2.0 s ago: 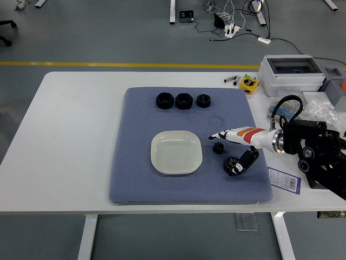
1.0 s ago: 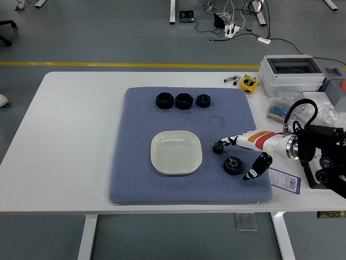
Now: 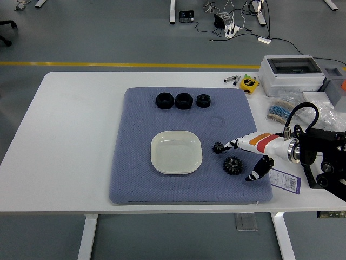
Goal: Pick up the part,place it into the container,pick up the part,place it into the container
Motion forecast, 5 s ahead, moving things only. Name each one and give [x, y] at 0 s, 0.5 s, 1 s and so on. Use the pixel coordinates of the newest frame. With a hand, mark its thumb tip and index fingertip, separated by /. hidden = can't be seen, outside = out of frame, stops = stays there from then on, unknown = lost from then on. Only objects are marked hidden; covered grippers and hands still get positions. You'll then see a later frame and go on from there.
large black gear: [232, 165] [232, 165] [232, 165] [232, 165] [232, 166] [232, 166] [232, 166] [232, 166] [232, 164] [226, 157] [205, 148]
five-fingered robot hand: [246, 180]/[223, 148] [248, 180]/[223, 153] [246, 181]/[225, 157] [246, 180]/[227, 158] [243, 178]/[228, 158] [239, 177]/[226, 157] [236, 177]/[224, 157] [236, 175]/[225, 161] [236, 174]/[226, 158] [229, 167]/[219, 149] [208, 158]/[197, 141]

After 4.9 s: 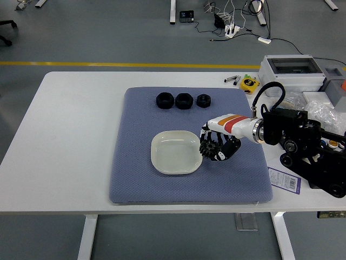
large black gear: [209, 149] [188, 147] [176, 148] [177, 153] stops
small black gear: [218, 147] [218, 147] [218, 147] [218, 147] [219, 147] [221, 148] [225, 147] [225, 147] [223, 147] [223, 148] [218, 139]
five-fingered robot hand: [212, 159]/[202, 142] [192, 157]/[181, 139] [180, 157]/[169, 139] [181, 158]/[169, 134] [192, 154]/[180, 123] [224, 151]/[219, 129] [230, 153]/[225, 135] [228, 156]/[225, 142] [228, 154]/[223, 142] [228, 154]/[222, 142] [222, 146]/[217, 134]

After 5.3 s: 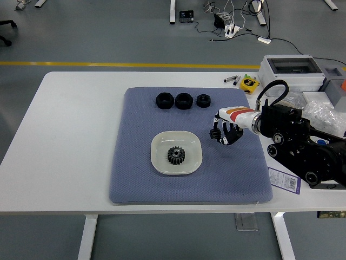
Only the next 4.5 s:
small black gear: [215, 134] [192, 136] [187, 143] [190, 145] stops
five-fingered robot hand: [218, 141]/[215, 128] [195, 143]/[192, 131] [190, 149]/[186, 137] [189, 154]/[180, 120] [195, 134]/[193, 110] [230, 107]/[217, 105] [255, 94]/[234, 99] [262, 95]/[242, 97] [259, 99]/[245, 98] [259, 99]/[247, 98]

